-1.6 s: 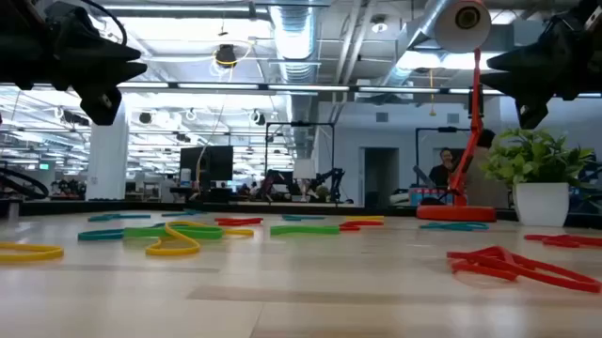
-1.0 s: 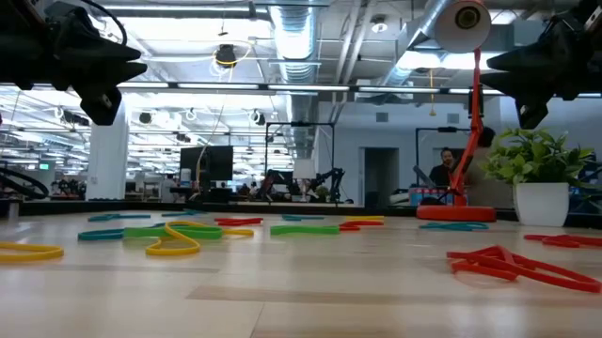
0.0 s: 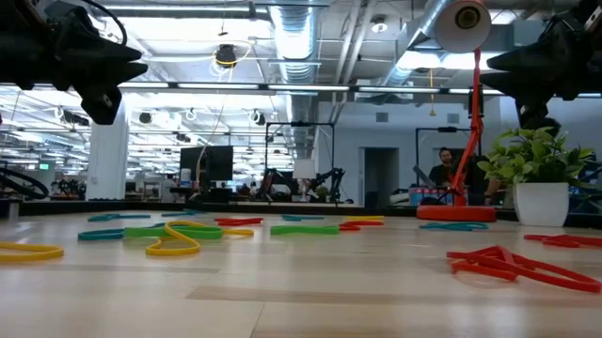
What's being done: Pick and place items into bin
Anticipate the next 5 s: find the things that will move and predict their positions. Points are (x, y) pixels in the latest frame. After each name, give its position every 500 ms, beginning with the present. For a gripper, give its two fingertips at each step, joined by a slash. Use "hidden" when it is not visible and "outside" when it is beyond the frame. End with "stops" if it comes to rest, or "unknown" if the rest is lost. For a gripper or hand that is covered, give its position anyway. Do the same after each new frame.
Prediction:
robot's left gripper: (148, 69)/(144, 60) (155, 60)/(152, 53) (154, 32)/(154, 26) outside outside outside outside outside outside outside outside
robot's right gripper: (485, 69)/(479, 81) (485, 69)/(479, 81) (482, 51)/(476, 63) outside outside outside outside outside outside outside (348, 0)/(352, 11)

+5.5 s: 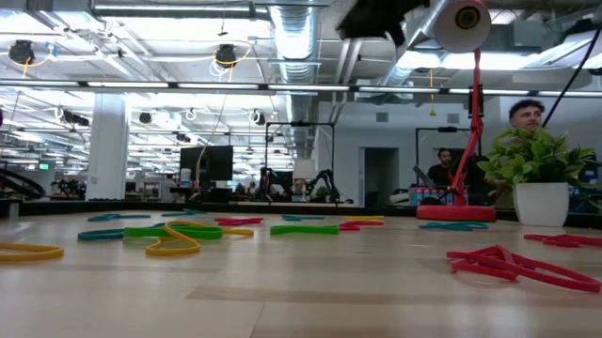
teal rubber band: (184, 213) (184, 213) (184, 213) (184, 213) (184, 213) (184, 213) (222, 174) (257, 100) (272, 20) (275, 2) (276, 4)
robot's left gripper: outside (203, 94)/(206, 93) (202, 163)/(205, 164) (185, 197)/(190, 198) (182, 210)/(187, 211) (187, 213)/(189, 213) (225, 182)/(225, 182) (255, 59)/(255, 59) outside outside outside
robot's right gripper: (339, 31)/(343, 38) (334, 81)/(340, 86) (325, 84)/(332, 90) (324, 82)/(331, 88) (326, 84)/(332, 89) (325, 84)/(332, 89) (324, 83)/(331, 88) (299, 46)/(304, 55) outside stops

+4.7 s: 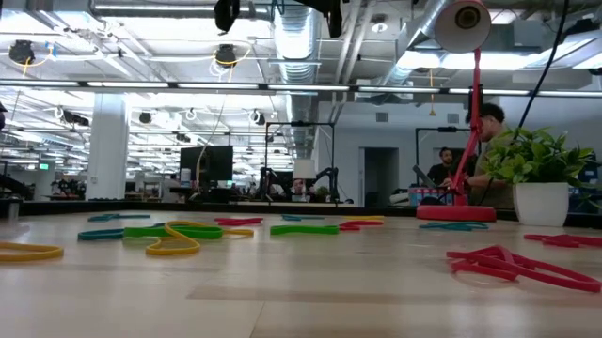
teal rubber band: (276, 3) (277, 5) (276, 4) (276, 4) (276, 4) (274, 5) (272, 8) (280, 33) (348, 36) hidden hidden
robot's left gripper: outside outside outside outside outside outside outside (274, 1)/outside (268, 20)/(272, 7) (266, 25)/(271, 14) (266, 25)/(271, 14)
robot's right gripper: outside outside outside outside outside (271, 1)/(273, 11) (273, 1)/(273, 2) (281, 27)/(281, 27) (327, 33)/(327, 34) (481, 4)/(481, 4) outside

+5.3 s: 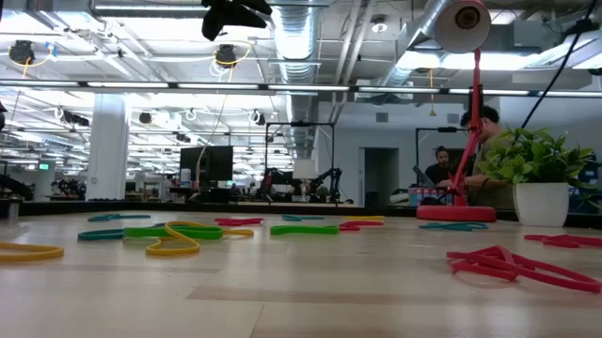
teal rubber band: (453, 225) (453, 225) (453, 225) (453, 225) (453, 225) (453, 225) (453, 225) (453, 225) (455, 225) (465, 201) (507, 80)
robot's left gripper: (266, 25)/(271, 14) (266, 25)/(271, 14) (266, 25)/(271, 14) (265, 26)/(270, 15) (261, 33)/(267, 23) stops
robot's right gripper: outside outside outside outside outside (506, 81)/(513, 87) (471, 162)/(475, 163) (447, 212)/(452, 212) (455, 232)/(459, 231) (455, 213)/(455, 213) (470, 80)/(470, 80)

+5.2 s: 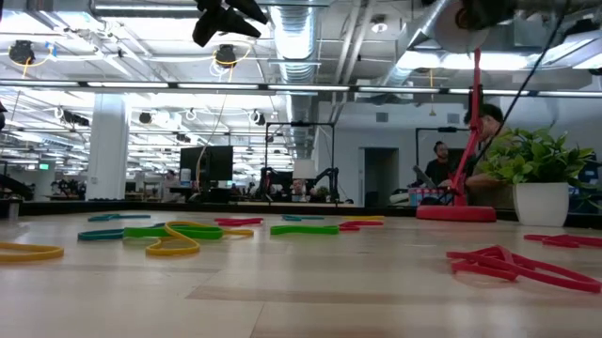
robot's left gripper: (261, 34)/(267, 23) (262, 32)/(268, 21) (262, 32)/(268, 21) (262, 32)/(268, 22) (261, 34)/(267, 23) (261, 34)/(267, 23) (261, 34)/(267, 23) (257, 39)/(264, 29) (169, 96)/(175, 91) (113, 177)/(122, 173) (121, 202)/(133, 200)
robot's right gripper: (496, 22)/(496, 22) outside outside outside outside outside outside outside/(506, 24) (376, 65)/(385, 74) (335, 83)/(343, 93) (328, 83)/(337, 93)

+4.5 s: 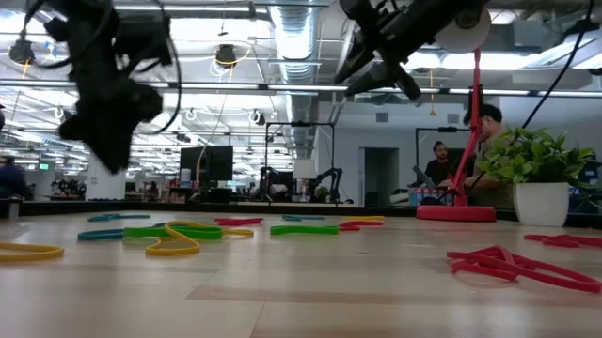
teal rubber band: (118, 217) (118, 217) (151, 181) (207, 120) (263, 60) (266, 60) (267, 60) (267, 63) (262, 79) (263, 92) (343, 73)
robot's left gripper: (113, 177)/(122, 173) (121, 202)/(133, 200) (110, 217)/(119, 217) (188, 167)/(188, 167) (258, 48)/(258, 48) (262, 53)/(262, 53) (263, 53)/(263, 53) (262, 54)/(262, 54) (253, 70)/(253, 70) (256, 82)/(257, 79) (252, 88)/(259, 77)
robot's right gripper: (335, 83)/(343, 93) (328, 83)/(337, 93) (328, 82)/(336, 93) (321, 71)/(328, 83) (296, 41)/(300, 56) (280, 34)/(282, 50) (272, 35)/(274, 49) (273, 44)/(273, 45) (275, 66)/(276, 66) (274, 64)/(275, 64) (275, 70)/(276, 70)

